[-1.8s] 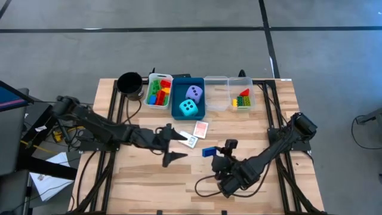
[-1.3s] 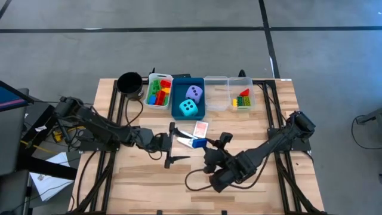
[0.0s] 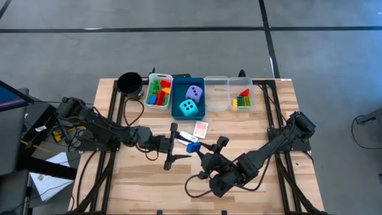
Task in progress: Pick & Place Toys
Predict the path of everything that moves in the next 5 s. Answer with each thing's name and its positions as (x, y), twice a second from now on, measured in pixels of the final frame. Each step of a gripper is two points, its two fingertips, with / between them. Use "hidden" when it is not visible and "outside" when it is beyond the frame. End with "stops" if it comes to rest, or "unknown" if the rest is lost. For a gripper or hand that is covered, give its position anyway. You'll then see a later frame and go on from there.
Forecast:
blue toy brick: (193, 147) (193, 149) (193, 151) (192, 148) (191, 144) (177, 118) (171, 97) (159, 81) (156, 76) (162, 82) (174, 106)
robot's left gripper: (194, 144)/(192, 157) (193, 146)/(192, 153) (193, 147)/(192, 154) (193, 147)/(192, 154) (191, 141)/(191, 148) (178, 113)/(181, 119) (172, 95)/(176, 99) (159, 79)/(163, 83) (155, 76)/(159, 79) (158, 78)/(162, 81) (177, 103)/(178, 107)
robot's right gripper: (196, 147)/(199, 141) (195, 148)/(197, 142) (190, 155)/(198, 139) (199, 170)/(207, 152) (208, 171)/(216, 155) (203, 171)/(212, 156) (202, 168)/(211, 154) (200, 162)/(209, 148) stops

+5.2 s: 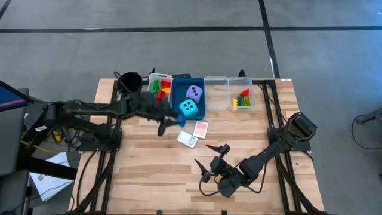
blue toy brick: (181, 120) (183, 133) (184, 144) (187, 145) (187, 144) (186, 144) (186, 143) (186, 145) (187, 153) (161, 145) (152, 142)
robot's left gripper: (181, 117)/(181, 122) (184, 141)/(181, 148) (186, 141)/(184, 147) (189, 141)/(186, 148) (189, 141)/(187, 147) (186, 141)/(184, 148) (186, 142)/(184, 148) (187, 133)/(185, 145) (169, 124)/(167, 137) (166, 128)/(166, 139) (160, 131)/(160, 142)
robot's right gripper: (195, 158)/(206, 144) (186, 150)/(196, 136) (179, 156)/(188, 139) (178, 151)/(188, 135) (179, 151)/(188, 135) (180, 149)/(187, 137) (182, 146)/(185, 140) (182, 145)/(186, 140) (186, 149)/(190, 142) (202, 147)/(204, 145) (201, 148)/(203, 146)

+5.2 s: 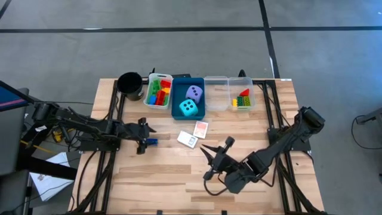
blue toy brick: (152, 142) (152, 142) (152, 142) (153, 142) (150, 138) (154, 137) (176, 144) (187, 146) stops
robot's left gripper: (156, 132)/(156, 143) (155, 136)/(154, 146) (155, 136)/(154, 147) (156, 141)/(155, 145) (169, 127)/(168, 133) (157, 135)/(154, 142) (183, 142)/(180, 149) (192, 144)/(190, 151) stops
robot's right gripper: (200, 147)/(202, 144) (196, 147)/(197, 145) (196, 147)/(198, 145) (196, 147)/(198, 145) (196, 146)/(197, 144) (195, 145)/(196, 142) (190, 151)/(195, 141) (189, 152)/(195, 140) (187, 156)/(192, 143) (182, 151)/(187, 139) (183, 148)/(185, 141)

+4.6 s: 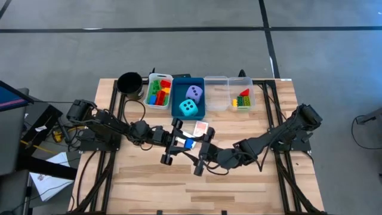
blue toy brick: (189, 143) (189, 145) (194, 144) (208, 146) (238, 109) (247, 89) (242, 85) hidden hidden hidden (239, 87)
robot's left gripper: (193, 142)/(191, 149) (193, 142)/(192, 149) (195, 134)/(190, 152) (175, 122)/(171, 140) (168, 126)/(164, 142) (167, 124)/(164, 140) (167, 125)/(164, 140) (167, 125)/(164, 140) (172, 132)/(170, 146) stops
robot's right gripper: (181, 151)/(186, 138) (183, 148)/(185, 141) (184, 147)/(187, 140) (200, 149)/(203, 143) (236, 110)/(242, 107) (246, 92)/(252, 91) (241, 89)/(247, 87) (239, 91)/(248, 88) (215, 124)/(220, 116) (210, 132)/(216, 125) (201, 136)/(206, 129)

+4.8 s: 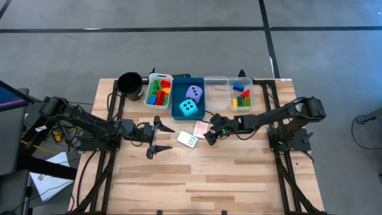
red card deck: (201, 130) (201, 130) (201, 130) (197, 129) (195, 128) (192, 128) stops
robot's right gripper: (204, 135)/(210, 129) (201, 134)/(206, 127) (202, 137)/(206, 129) (201, 138)/(206, 130) (196, 138)/(202, 132) (195, 136)/(201, 131) (190, 129)/(198, 123) (186, 134)/(194, 128) (184, 137)/(192, 130) (184, 139)/(191, 131) (183, 145)/(188, 136)

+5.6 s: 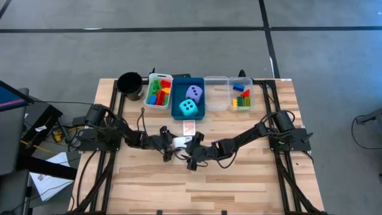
white card box: (183, 142) (180, 156) (171, 153) (167, 155) (167, 161) (168, 160) (168, 161) (171, 159) (184, 133) (198, 106) (207, 91)
robot's left gripper: (178, 139)/(179, 151) (178, 151)/(177, 160) (167, 147)/(166, 156) (164, 150)/(162, 160) (165, 155)/(162, 165) (166, 154)/(162, 164) (166, 154)/(163, 163) (169, 144)/(165, 159) (167, 126)/(166, 140) (164, 120)/(165, 133) (164, 120)/(165, 133)
robot's right gripper: (181, 154)/(184, 143) (181, 158)/(183, 147) (174, 167)/(174, 155) (173, 167)/(174, 155) (174, 165)/(174, 153) (171, 161)/(171, 150) (170, 160)/(170, 157) (173, 158)/(173, 156) (186, 134)/(188, 132) (199, 99)/(201, 97) (217, 93)/(218, 91)

